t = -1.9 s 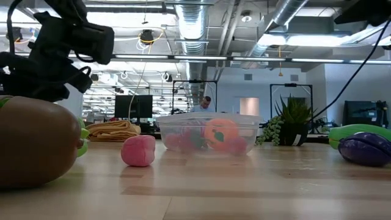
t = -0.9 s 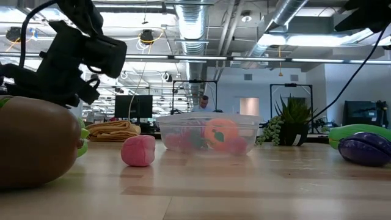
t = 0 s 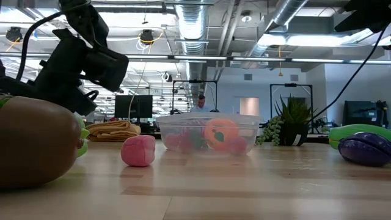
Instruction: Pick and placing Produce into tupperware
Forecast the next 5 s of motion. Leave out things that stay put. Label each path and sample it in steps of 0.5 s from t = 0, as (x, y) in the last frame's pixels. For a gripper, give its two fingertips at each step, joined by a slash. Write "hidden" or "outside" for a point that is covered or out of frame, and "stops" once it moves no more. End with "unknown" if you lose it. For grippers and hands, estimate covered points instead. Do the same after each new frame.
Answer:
small red toy strawberry: hidden hidden hidden hidden hidden hidden (151, 86) (186, 69) (201, 76) (195, 101) (187, 115)
robot's left gripper: (25, 136)/(3, 138) (28, 139)/(11, 140) (27, 140)/(16, 141) (26, 140)/(17, 141) (29, 141)/(20, 142) (67, 134)/(63, 134) (156, 91)/(155, 86) (193, 68)/(194, 62) (207, 88)/(209, 83) (192, 106)/(192, 102) (186, 112)/(185, 109)
robot's right gripper: (346, 9)/(336, 30) (346, 8)/(336, 29) (346, 7)/(336, 29) (346, 8)/(336, 29) (346, 8)/(336, 29) (346, 8)/(336, 29) (346, 7)/(336, 29) (346, 5)/(336, 28) (347, 1)/(336, 26) stops

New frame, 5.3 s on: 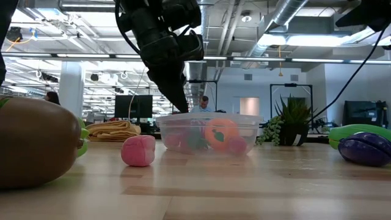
small red toy strawberry: (183, 124) (182, 139) stops
robot's left gripper: (186, 112)/(185, 109) (192, 100)/(191, 91) (190, 56)/(191, 40) (176, 40)/(182, 18) (139, 42)/(141, 20) (98, 25)/(94, 0) (88, 19)/outside (89, 19)/outside (88, 21)/outside (87, 26)/(82, 5) (88, 27)/(84, 7)
robot's right gripper: outside/(337, 25) outside/(336, 22) outside/(337, 15) (358, 4)/(343, 33) (344, 58)/(355, 81) (348, 90)/(371, 104) (348, 110)/(382, 121) (344, 133)/(378, 138) (340, 148)/(376, 149) stops

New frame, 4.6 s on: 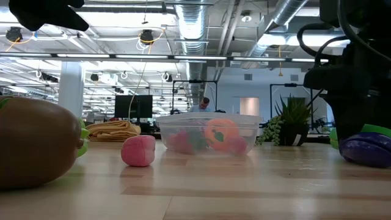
green toy corn: (364, 137) (364, 137) (364, 137) (364, 137) (364, 137) (360, 135) (332, 112) (281, 70) (246, 59) (226, 71) (206, 83)
robot's left gripper: (88, 26)/(83, 5) (88, 28)/(84, 8) (88, 29)/(84, 11) (89, 30)/(85, 12) (89, 31)/(85, 14) (89, 32)/(85, 16) (89, 32)/(86, 16) (89, 32)/(86, 17) (89, 31)/(87, 16) (92, 29)/(91, 13) (92, 28)/(92, 13)
robot's right gripper: (344, 148)/(373, 150) (343, 147)/(374, 150) (346, 148)/(378, 151) (347, 148)/(379, 151) (348, 148)/(376, 151) (347, 148)/(375, 151) (314, 121)/(338, 129) (262, 64)/(279, 82) (225, 38)/(238, 60) (216, 38)/(229, 59) (186, 64)/(201, 88)

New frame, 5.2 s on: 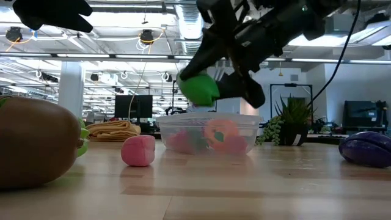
green toy corn: (198, 88) (198, 91) (198, 93) (199, 94) (198, 95) (200, 110) (217, 135) stops
robot's left gripper: (92, 28)/(91, 13) (91, 31)/(90, 16) (91, 31)/(90, 16) (91, 30)/(91, 16) (91, 30)/(91, 16) (91, 32)/(90, 18) (91, 32)/(90, 18) (80, 45)/(76, 35) (70, 55)/(62, 47) (27, 67)/outside outside
robot's right gripper: (182, 77)/(198, 100) (182, 82)/(198, 104) (182, 83)/(197, 106) (183, 84)/(198, 107) (183, 84)/(198, 108) (183, 85)/(202, 114) (187, 61)/(204, 94) (256, 53)/(268, 80) (322, 72)/(333, 89) (361, 82)/(381, 89) (364, 79)/(381, 83)

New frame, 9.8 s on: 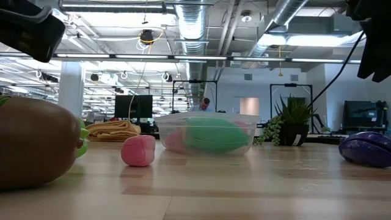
red toy fruit with green leaves: hidden hidden hidden hidden hidden hidden hidden hidden (119, 6) (158, 17) (185, 29)
robot's left gripper: outside outside outside outside outside outside outside outside (127, 18)/(128, 5) (174, 12)/(178, 6) (190, 46)/(194, 45)
robot's right gripper: (360, 77)/(376, 81) (360, 77)/(376, 81) (360, 76)/(376, 81) (357, 77)/(373, 82) (356, 78)/(372, 82) (356, 78)/(371, 81) stops

